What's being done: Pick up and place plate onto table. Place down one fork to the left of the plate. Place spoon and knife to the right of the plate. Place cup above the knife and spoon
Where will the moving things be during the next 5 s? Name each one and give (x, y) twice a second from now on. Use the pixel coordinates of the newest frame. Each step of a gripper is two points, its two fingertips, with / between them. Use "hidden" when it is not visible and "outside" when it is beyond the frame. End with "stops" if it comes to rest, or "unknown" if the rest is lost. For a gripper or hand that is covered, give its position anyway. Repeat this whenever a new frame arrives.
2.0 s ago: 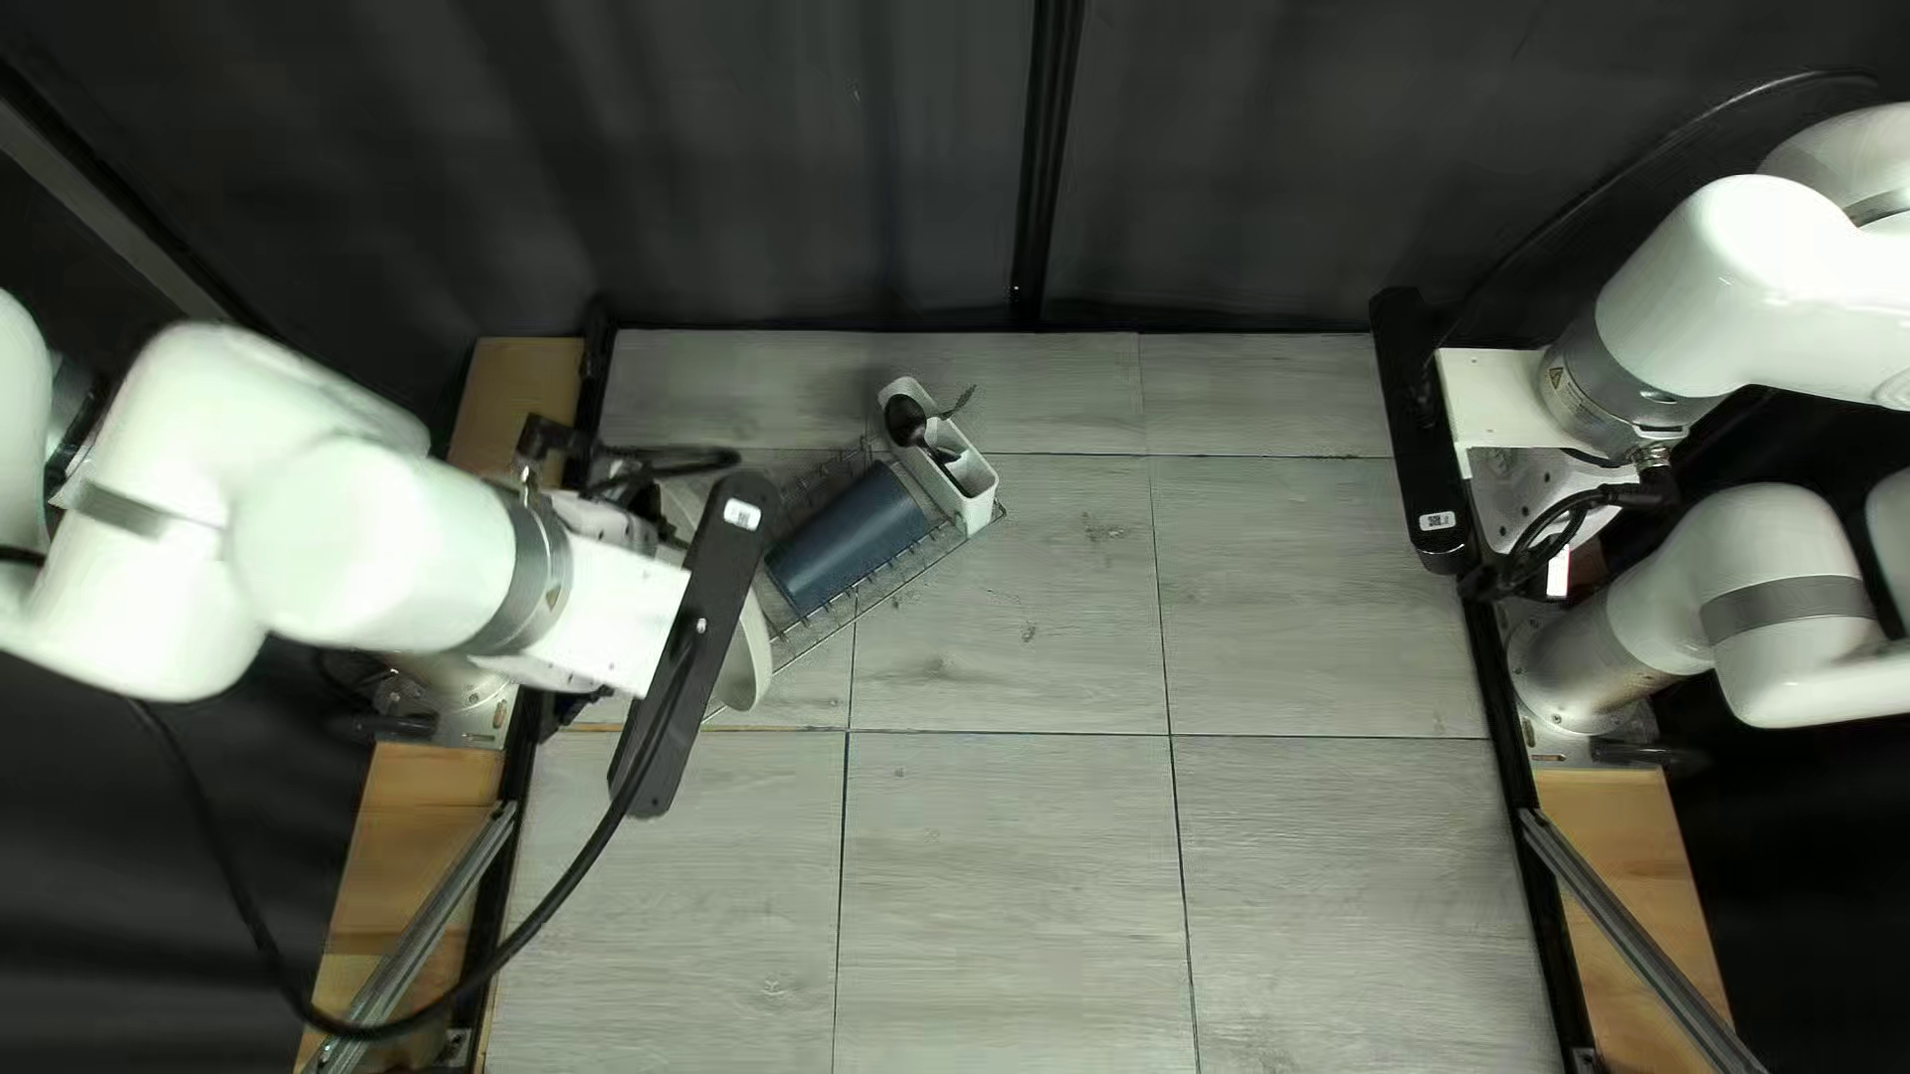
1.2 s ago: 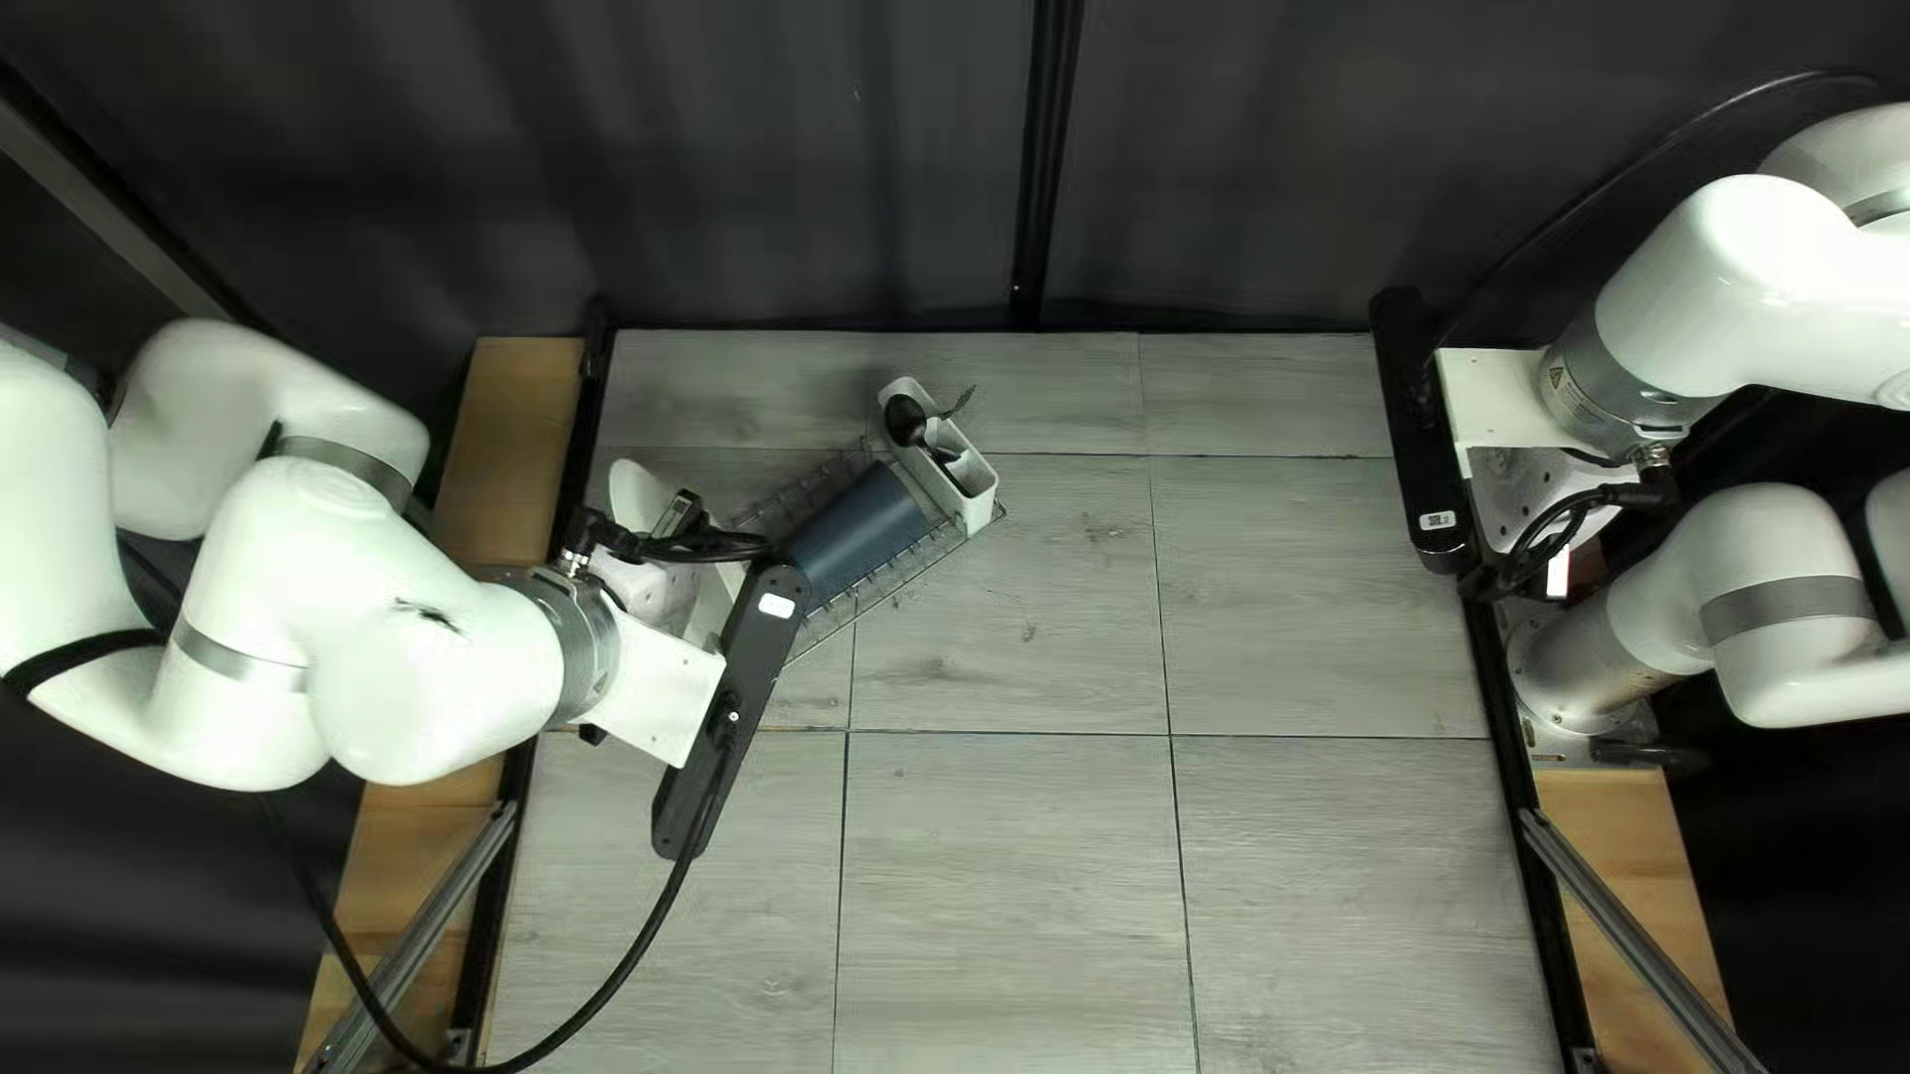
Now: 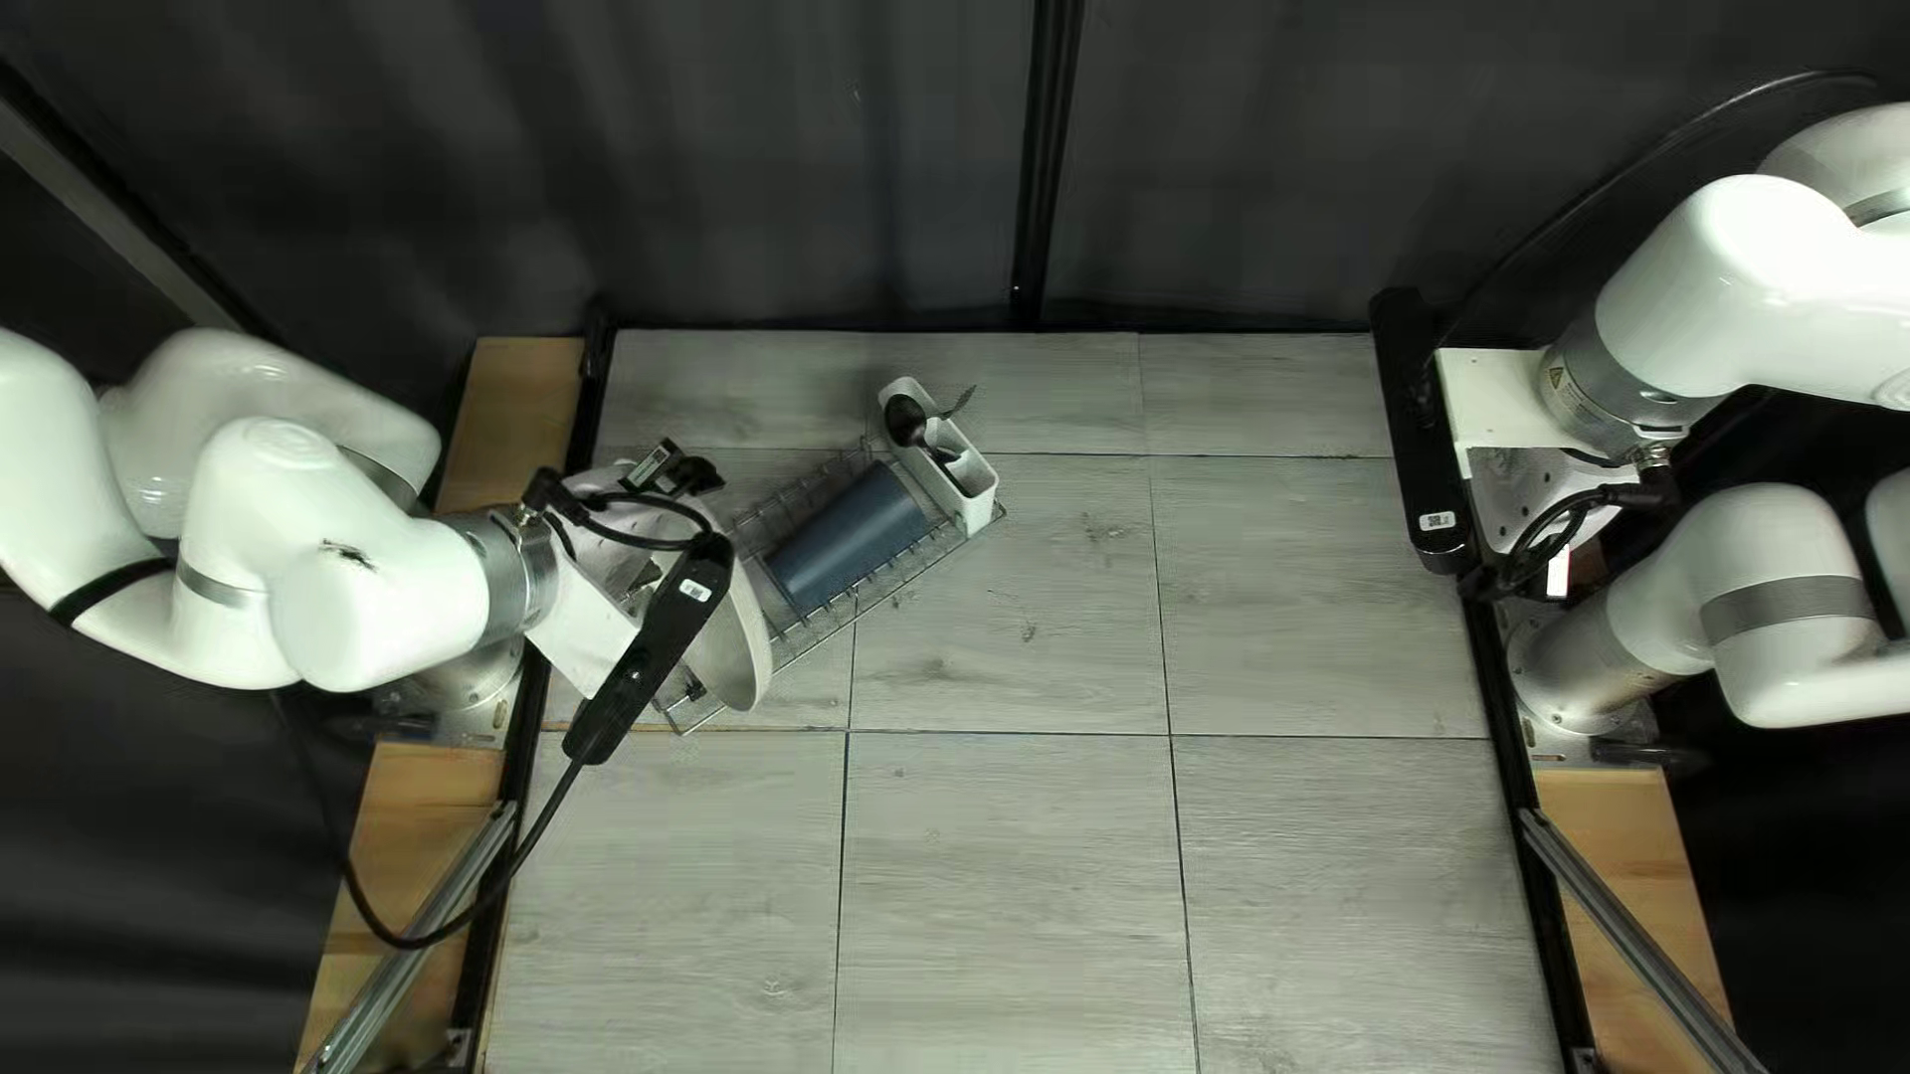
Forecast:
white plate: (689, 585) (689, 585) (689, 585) (704, 576) (729, 557) (771, 595) (848, 704) (911, 765) (966, 806) (977, 826) (966, 826)
robot's left gripper: (699, 480)/(640, 565) (724, 477)/(667, 556) (716, 482)/(674, 540) (704, 487)/(704, 487) (713, 437)/(713, 437) (777, 464)/(777, 464) (860, 575)/(860, 575) (930, 635)/(930, 635) (951, 655)/(951, 655) (960, 676)/(960, 676) (953, 679)/(953, 679)

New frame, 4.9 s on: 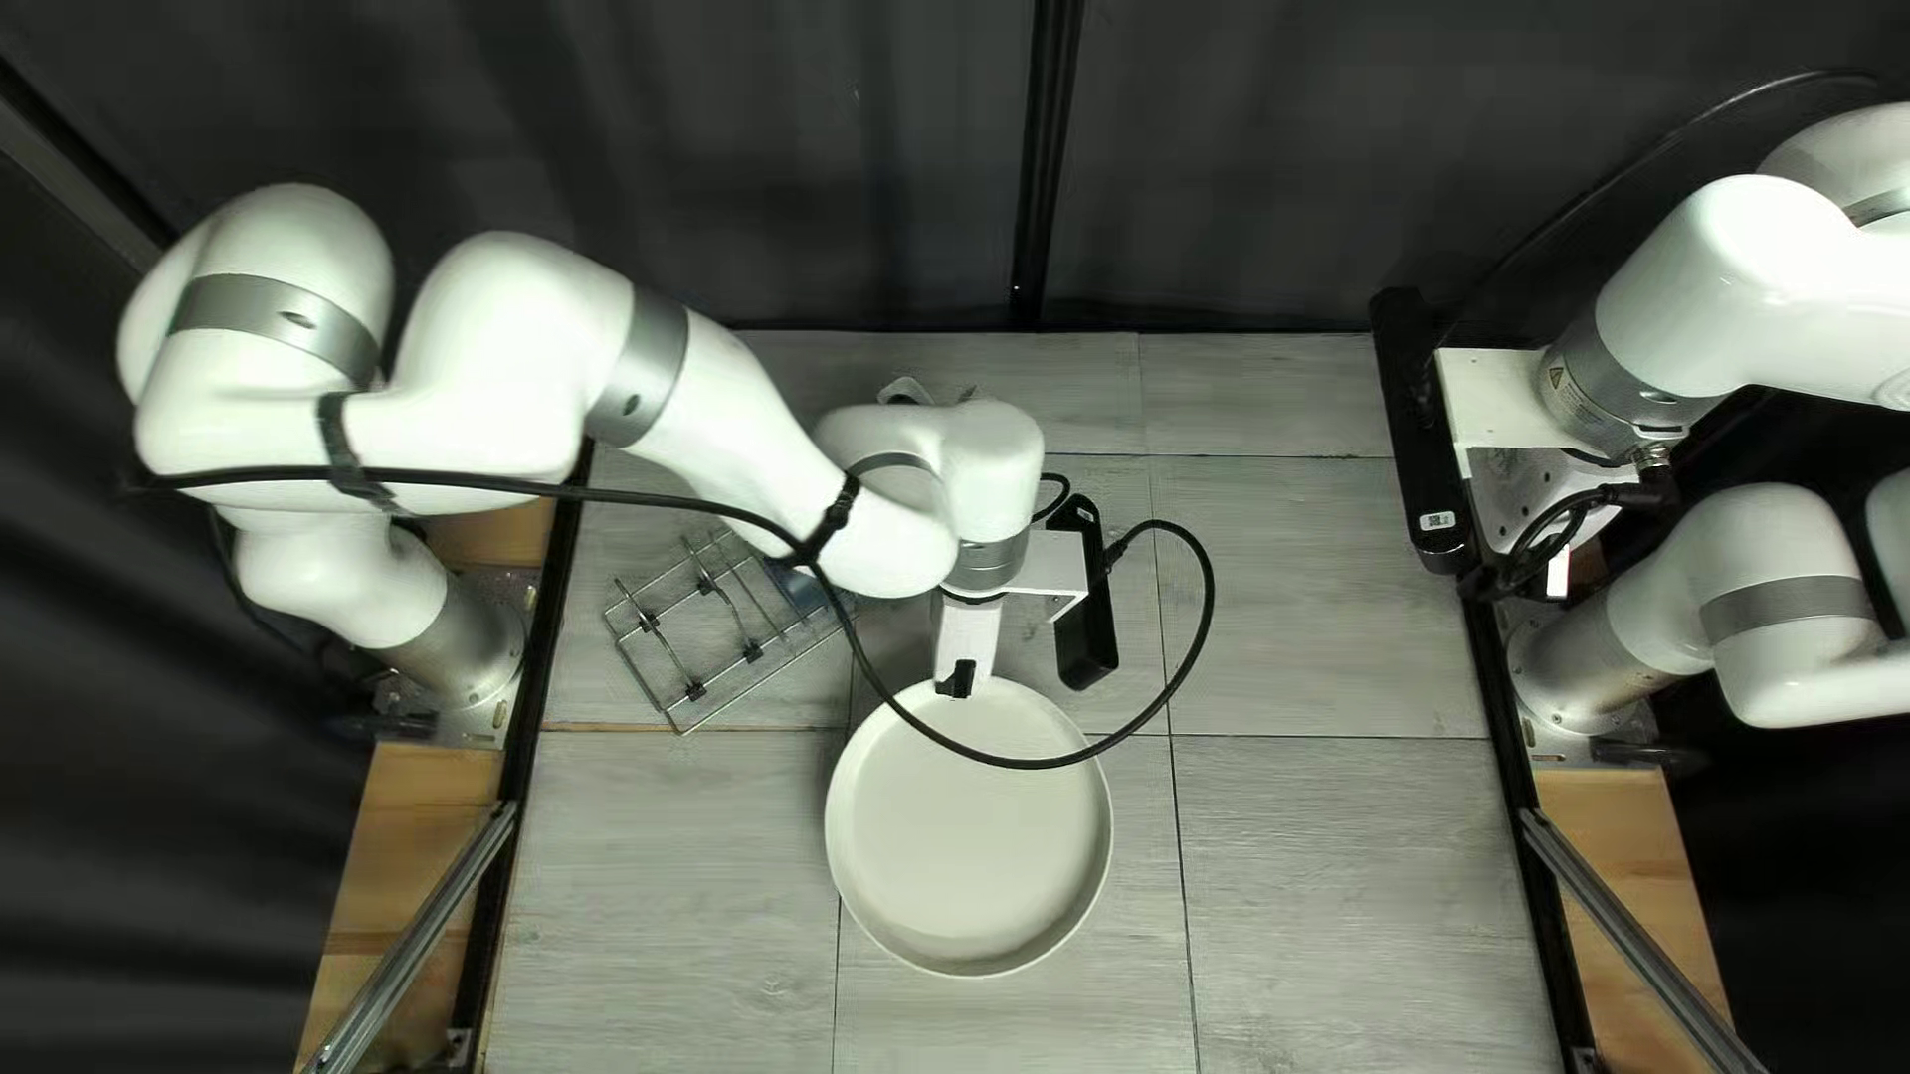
dark blue cup: (851, 534) (851, 534) (851, 534) (851, 534) (851, 534) (851, 534) (851, 534) (849, 530) (848, 525) (846, 530) (862, 606)
robot's left gripper: (954, 680)/(954, 680) (951, 645)/(954, 709) (933, 620)/(942, 704) (856, 556)/(897, 647) (785, 503)/(849, 581) (787, 510)/(845, 585) (783, 510)/(836, 584) (785, 502)/(835, 575) (810, 541)/(811, 543) (797, 532)/(797, 532) (811, 617)/(811, 617)

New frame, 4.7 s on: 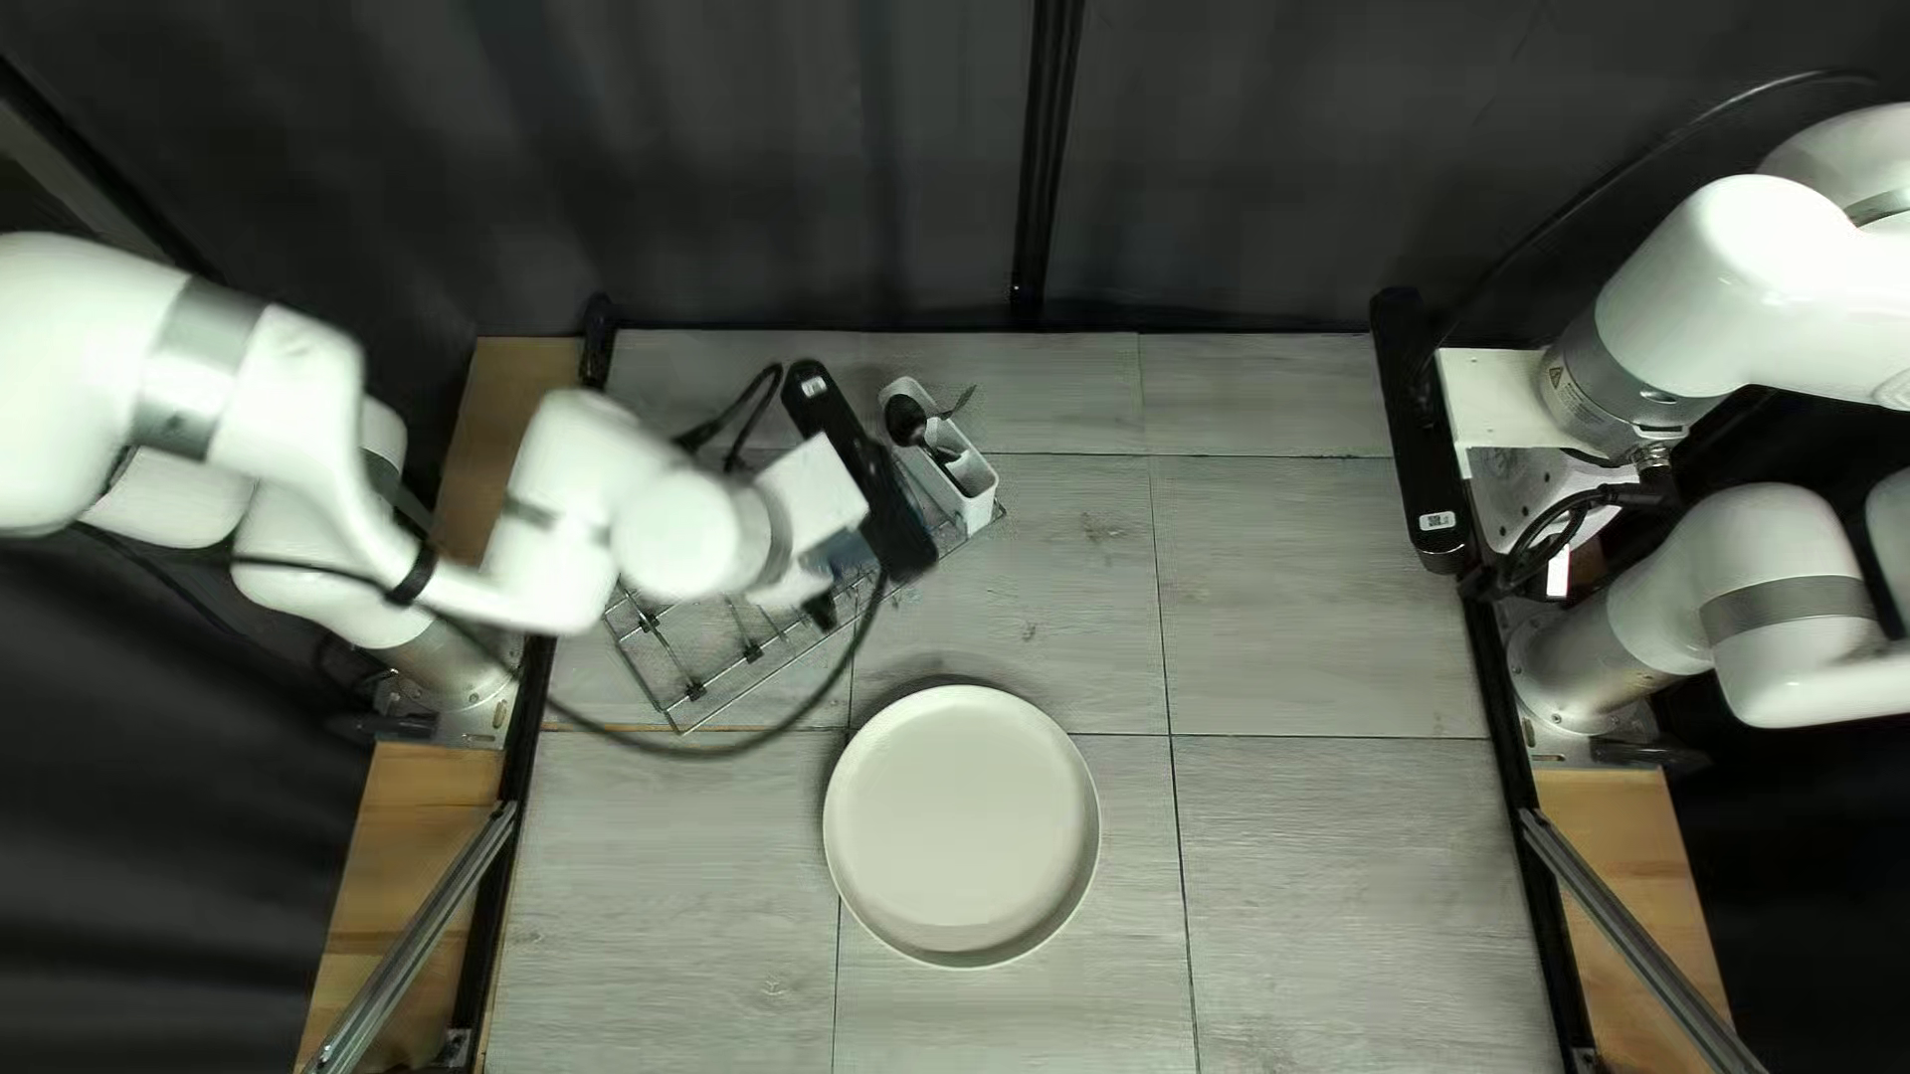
dark blue cup: (845, 540) (876, 658) (889, 704) (864, 631) (845, 576) stops
robot's left gripper: (800, 547)/(800, 547) (817, 668)/(817, 668) (828, 711)/(828, 711) (791, 608)/(791, 608) (783, 595)/(783, 595) stops
robot's right gripper: (1481, 582)/(1455, 468) (1481, 582)/(1455, 468) (1481, 582)/(1455, 468) (1481, 582)/(1455, 468) (1481, 582)/(1455, 468) (1430, 645)/(1403, 530) (1388, 681)/(1360, 569) (1269, 702)/(1232, 587) (1170, 686)/(1125, 570) (1098, 676)/(1052, 558) (996, 693)/(944, 582)

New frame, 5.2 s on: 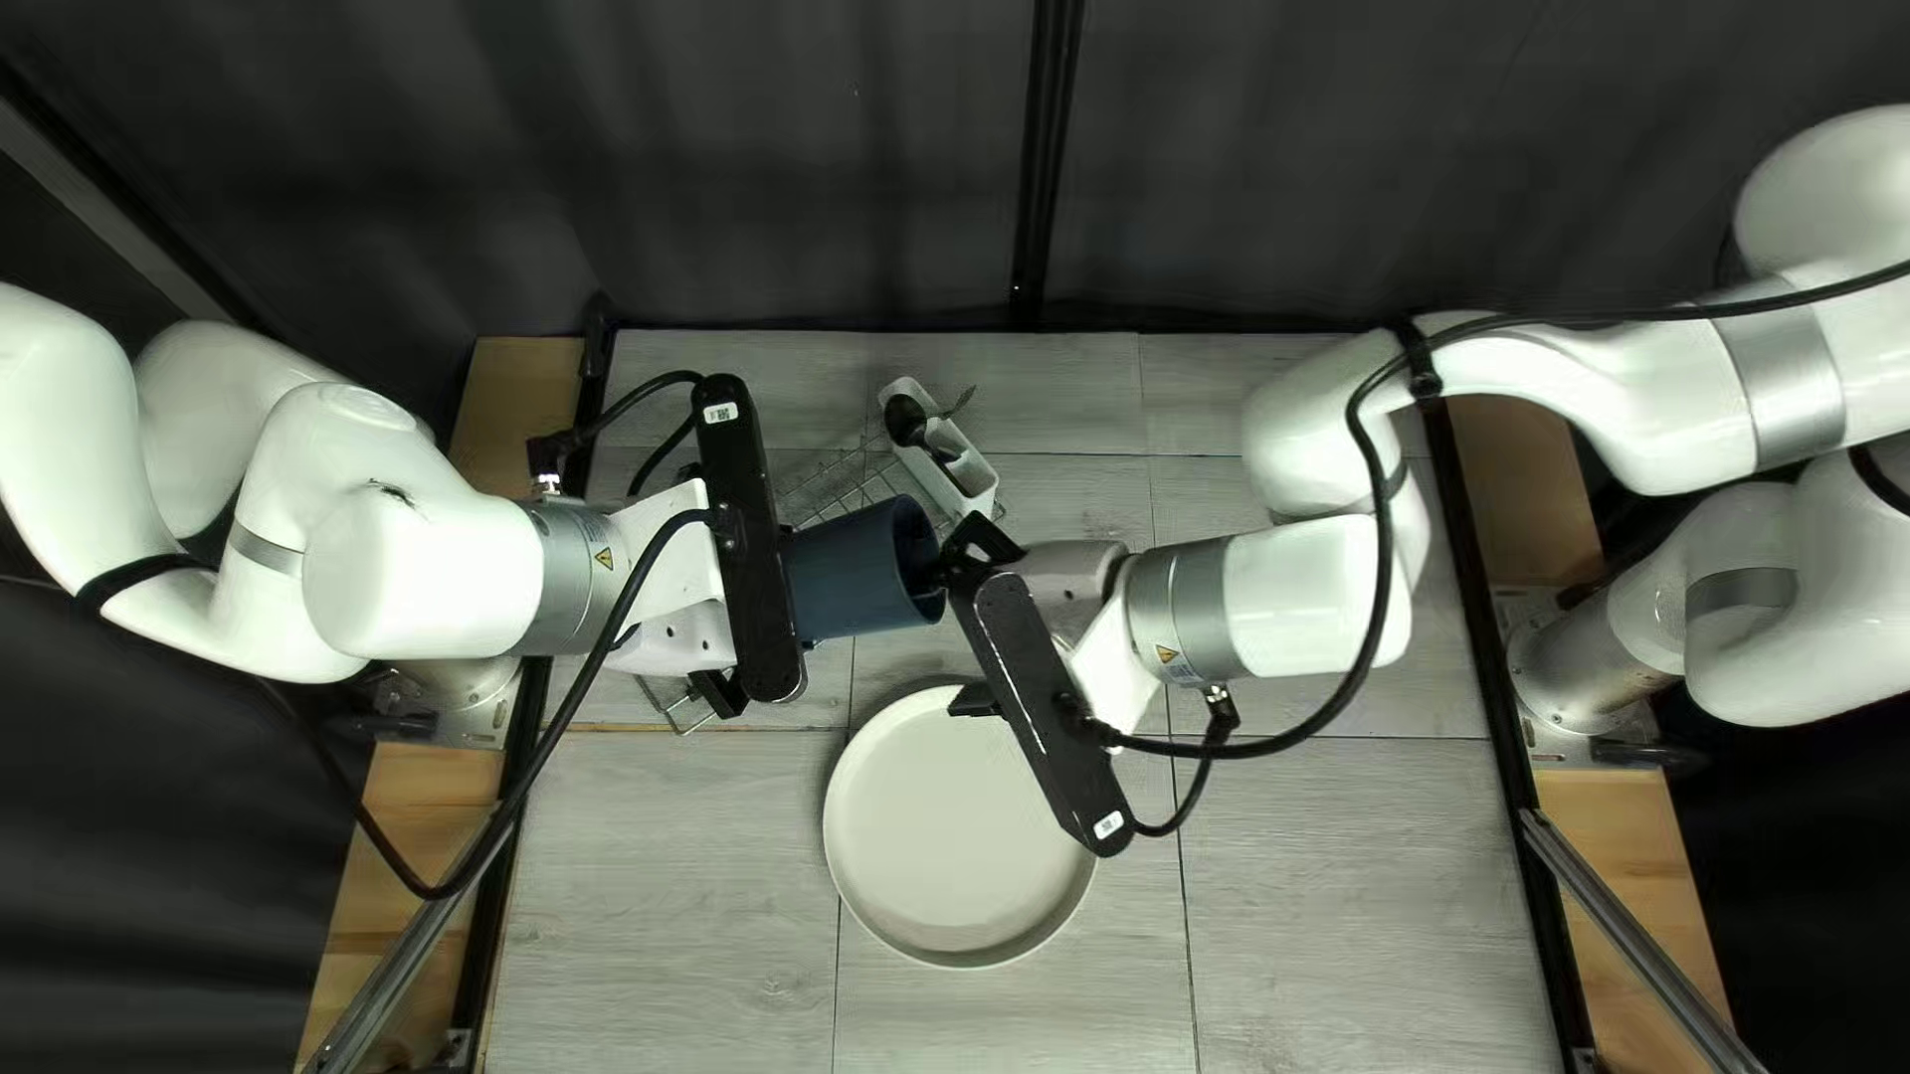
dark blue cup: (845, 576) (847, 582) (854, 597) (940, 591) (1105, 599) (1168, 590) (1156, 565) stops
robot's left gripper: (783, 595)/(783, 595) (783, 595)/(783, 595) (761, 532)/(783, 658) (737, 530)/(762, 654) stops
robot's right gripper: (961, 697)/(907, 587) (913, 641)/(913, 641) (924, 640)/(924, 640) (1022, 610)/(1022, 610) (1188, 595)/(1188, 595) (1236, 574)/(1236, 574) (1198, 566)/(1198, 566) (1184, 580)/(1184, 580) (1240, 595)/(1169, 514) (1260, 523)/(1197, 425) (1359, 458)/(1291, 361)

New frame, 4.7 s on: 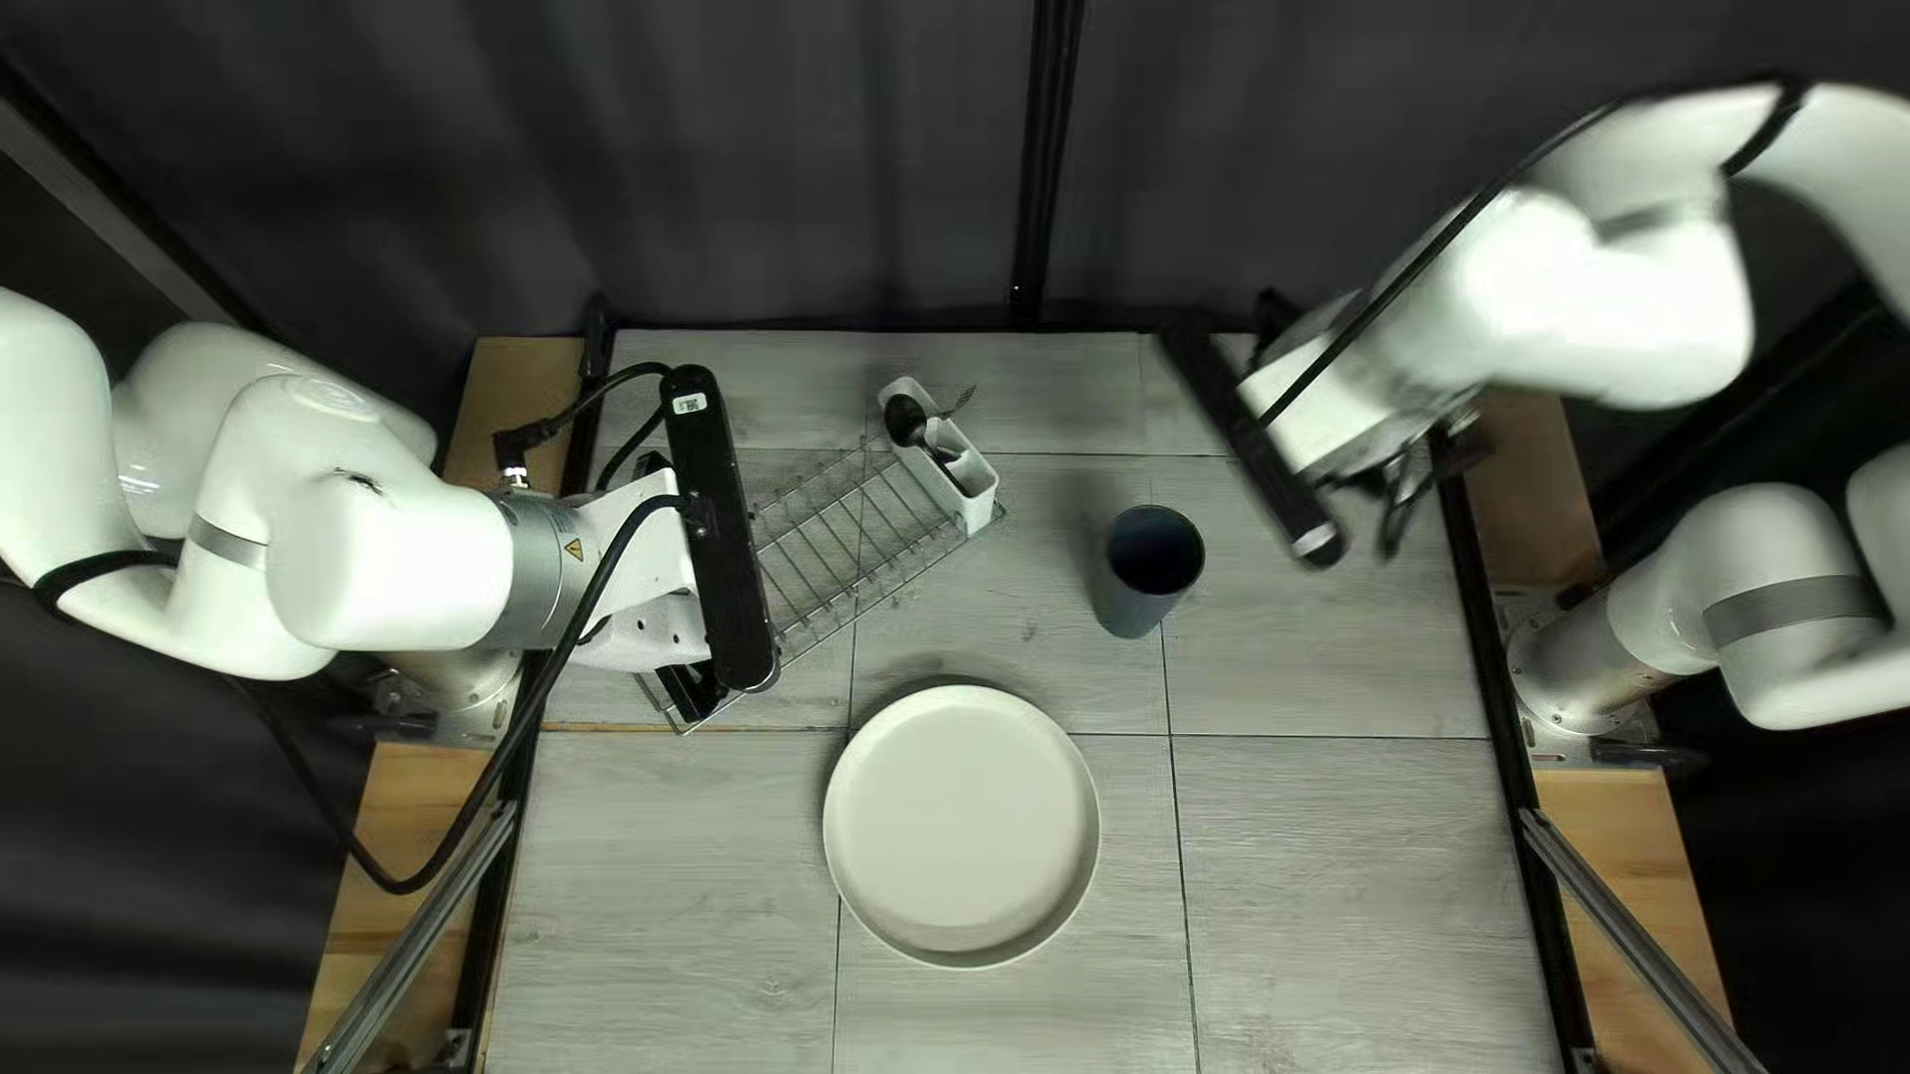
black spoon: (928, 445) (928, 445) (928, 445) (928, 445) (928, 445) (928, 445) (938, 458) (941, 476) (938, 490) (941, 544) (945, 637)
robot's left gripper: (729, 530)/(753, 655) (729, 530)/(753, 655) (748, 495)/(774, 616) (815, 349)/(845, 449) (847, 352)/(891, 425) (875, 385)/(919, 451) (908, 425)/(908, 425) (899, 406)/(899, 406) (868, 394)/(868, 394) (875, 442)/(875, 442) (869, 615)/(869, 615)
robot's right gripper: (1324, 475)/(1258, 375) (1360, 458)/(1292, 361) stops

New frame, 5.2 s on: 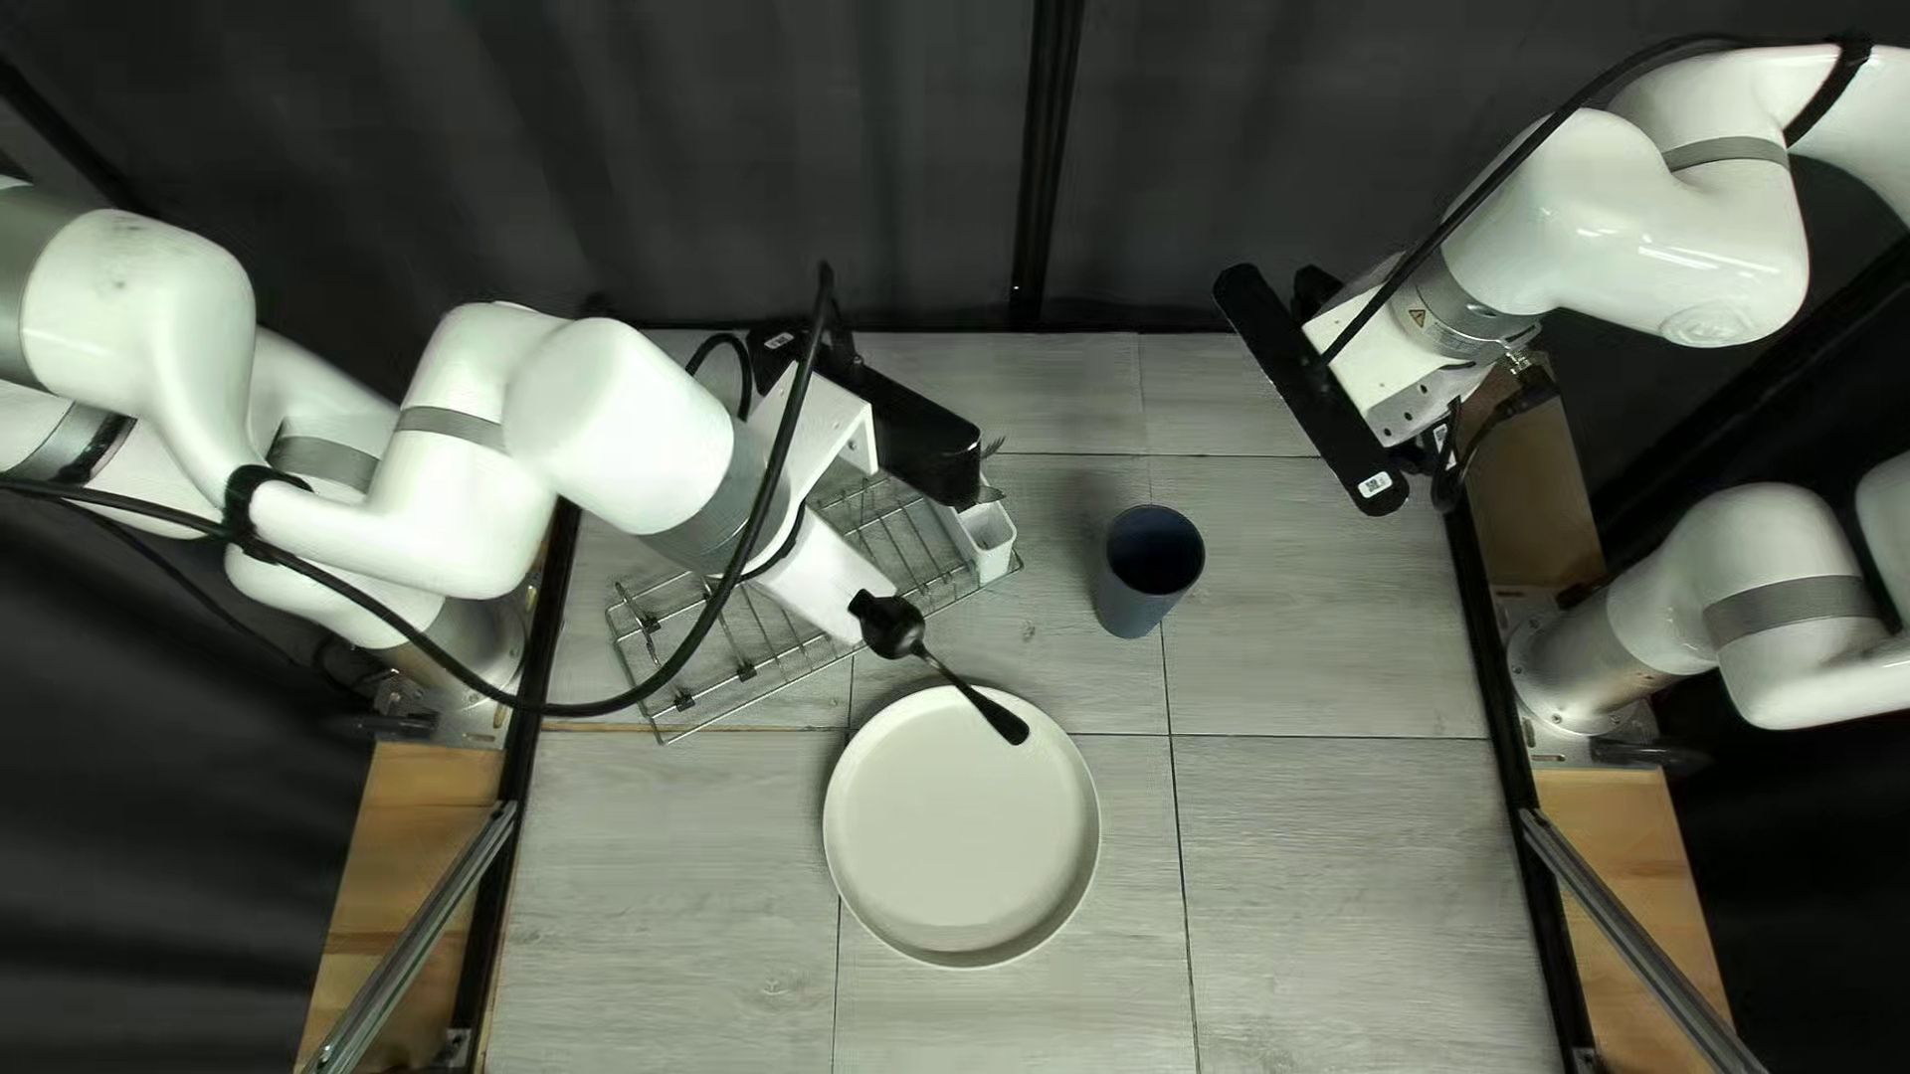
black spoon: (946, 671) (976, 692) (994, 704) stops
robot's left gripper: (870, 616)/(870, 616) (899, 675)/(899, 675) (899, 677)/(899, 677) (899, 677)/(899, 677) (899, 677)/(899, 677) (899, 677)/(899, 677) (899, 677)/(899, 677) (899, 677)/(899, 677) (899, 677)/(899, 677) (899, 677)/(899, 677) (841, 665)/(940, 681)
robot's right gripper: (1360, 458)/(1292, 361) (1360, 458)/(1292, 361) (1360, 458)/(1292, 361) (1382, 485)/(1318, 384) (1407, 621)/(1378, 504) (1274, 742)/(1282, 616) (1157, 799)/(1188, 676) (1070, 818)/(1110, 700) (1045, 805)/(1077, 689) (1049, 742)/(1049, 742) (1049, 742)/(1049, 742)

